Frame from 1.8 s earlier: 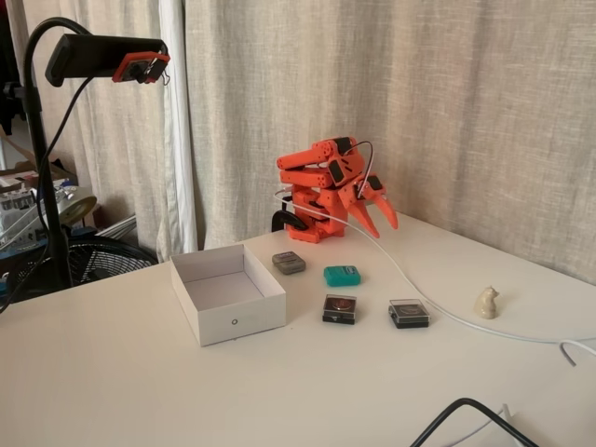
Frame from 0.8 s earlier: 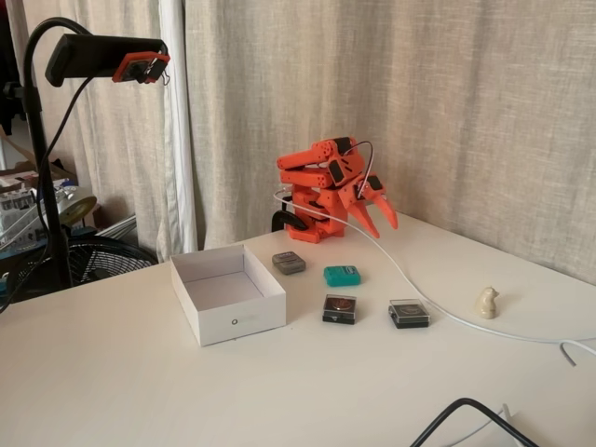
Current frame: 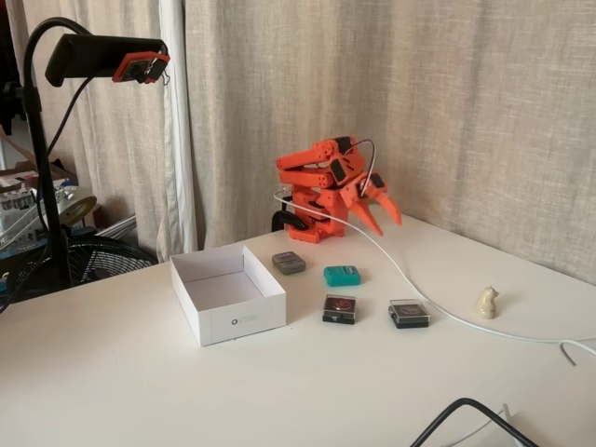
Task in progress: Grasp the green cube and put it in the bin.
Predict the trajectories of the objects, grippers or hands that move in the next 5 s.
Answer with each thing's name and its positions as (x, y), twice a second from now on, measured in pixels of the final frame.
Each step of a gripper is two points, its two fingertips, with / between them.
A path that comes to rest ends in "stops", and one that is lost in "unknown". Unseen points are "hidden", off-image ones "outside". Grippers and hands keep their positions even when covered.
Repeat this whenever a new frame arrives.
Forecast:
teal green plastic case: (342, 276) (342, 276) (342, 276) (342, 276) (342, 276) (341, 277) (341, 277) (341, 268) (342, 260) (298, 275) (254, 290)
gripper: (382, 237)/(396, 230) (405, 213)/(429, 202) (347, 252)/(360, 263) (344, 250)/(362, 270) (338, 272)/(354, 295) (337, 274)/(352, 295) (338, 277)/(347, 289) (338, 277)/(346, 287) (341, 265)/(348, 271) (235, 271)/(230, 272) (247, 279)/(244, 280)

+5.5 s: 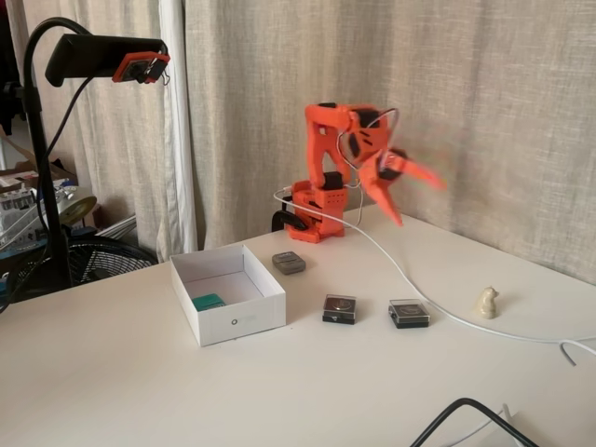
gripper: (408, 224)/(444, 203) (406, 227)/(438, 204) (394, 235)/(423, 215) (384, 240)/(384, 240) stops

